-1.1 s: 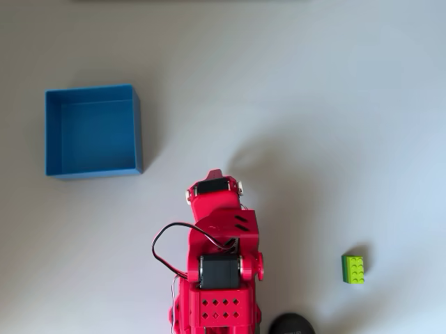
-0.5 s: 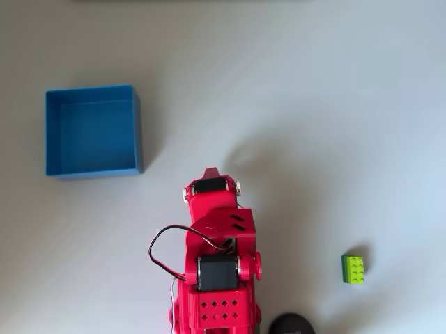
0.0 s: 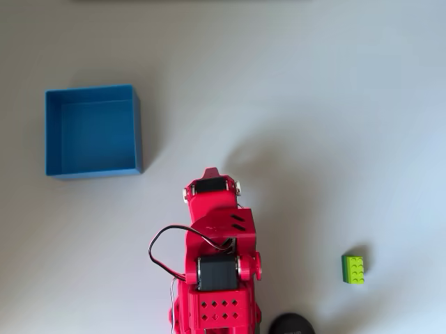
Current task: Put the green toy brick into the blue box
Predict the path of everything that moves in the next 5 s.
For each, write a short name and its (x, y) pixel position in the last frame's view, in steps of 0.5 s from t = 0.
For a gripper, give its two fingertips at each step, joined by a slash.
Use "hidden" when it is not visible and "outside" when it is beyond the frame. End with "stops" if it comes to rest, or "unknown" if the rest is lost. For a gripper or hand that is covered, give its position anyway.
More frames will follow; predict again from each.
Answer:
green toy brick: (353, 269) (353, 269) (353, 269) (353, 269) hidden hidden hidden hidden (353, 269) (353, 269) (342, 261)
red robot gripper: (211, 168)/(212, 175) (216, 163)/(216, 170) (245, 168)/(244, 175) (298, 190)/(293, 197) (340, 223)/(324, 233) (356, 243)/(331, 255) (362, 253)/(330, 264) (363, 259)/(332, 269) (364, 264)/(334, 274) (362, 267)/(334, 276) (353, 258)/(331, 267)

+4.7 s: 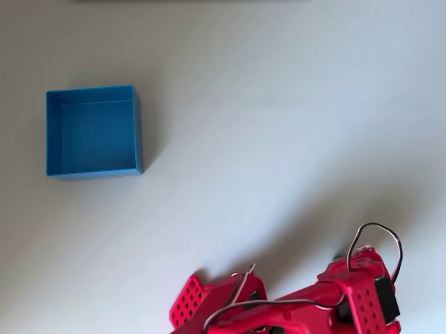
green toy brick: (346, 268) (339, 256) hidden hidden hidden hidden hidden hidden hidden (109, 138) (109, 138)
red robot gripper: (357, 265)/(335, 273) (350, 253)/(329, 262) (274, 205)/(263, 217) (198, 157)/(197, 171) (122, 109)/(130, 126) (96, 126)/(108, 142) (80, 111)/(108, 143) (84, 107)/(106, 136) (119, 116)/(130, 136) (189, 137)/(191, 148) (206, 153)/(207, 161)

